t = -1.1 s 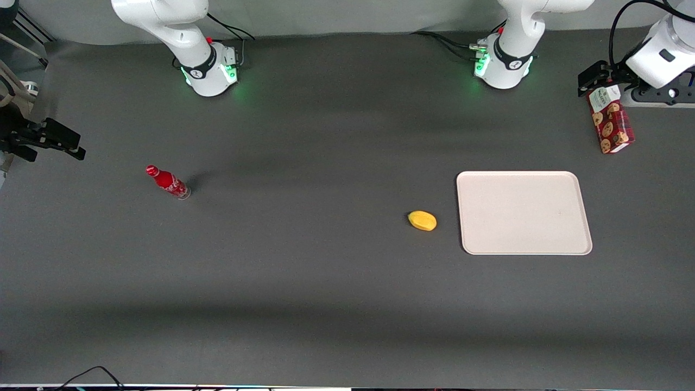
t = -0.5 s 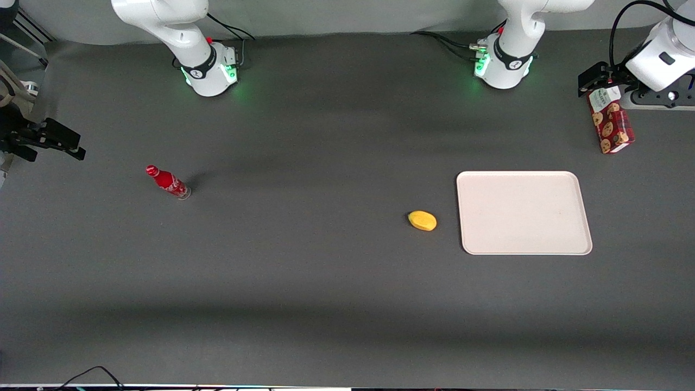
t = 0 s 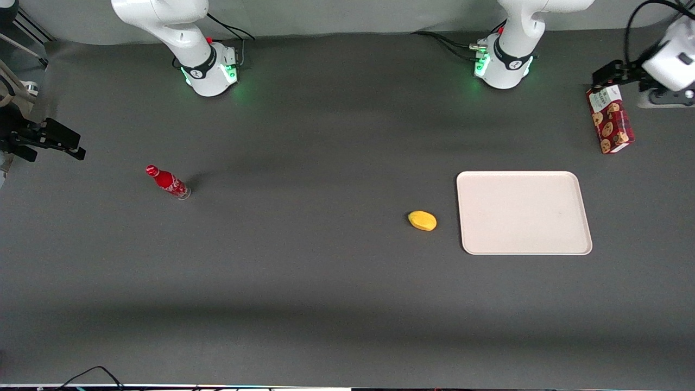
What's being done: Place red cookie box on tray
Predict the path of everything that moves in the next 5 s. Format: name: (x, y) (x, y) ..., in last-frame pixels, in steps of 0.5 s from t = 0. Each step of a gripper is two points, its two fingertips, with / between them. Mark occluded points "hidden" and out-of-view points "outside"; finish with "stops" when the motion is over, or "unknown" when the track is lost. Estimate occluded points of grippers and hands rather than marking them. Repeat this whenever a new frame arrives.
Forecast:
red cookie box: (610, 115) (610, 115) (610, 115) (610, 115) (610, 115) (611, 115) (622, 117) (647, 127) (681, 130) (686, 136) (643, 158)
gripper: (597, 89)/(641, 87) (675, 86)/outside (651, 94)/(686, 95) (618, 101)/(647, 102) (607, 105)/(635, 104) (607, 107)/(625, 106) (620, 109)/(622, 109) (647, 120)/(649, 120) (694, 118)/outside outside (629, 148)/(632, 148)

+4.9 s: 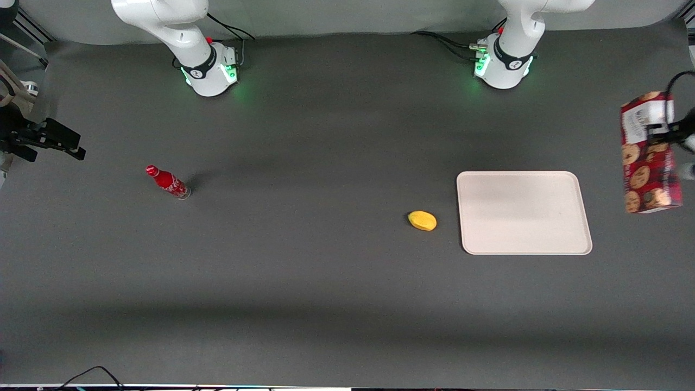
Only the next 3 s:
red cookie box: (650, 152) (618, 175) (585, 198) (576, 200) stops
gripper: (653, 140)/(656, 140) (595, 189)/(597, 188) (584, 190)/(586, 190) (577, 193)/(581, 192) (580, 186)/(608, 184) (600, 146)/(643, 146) unknown

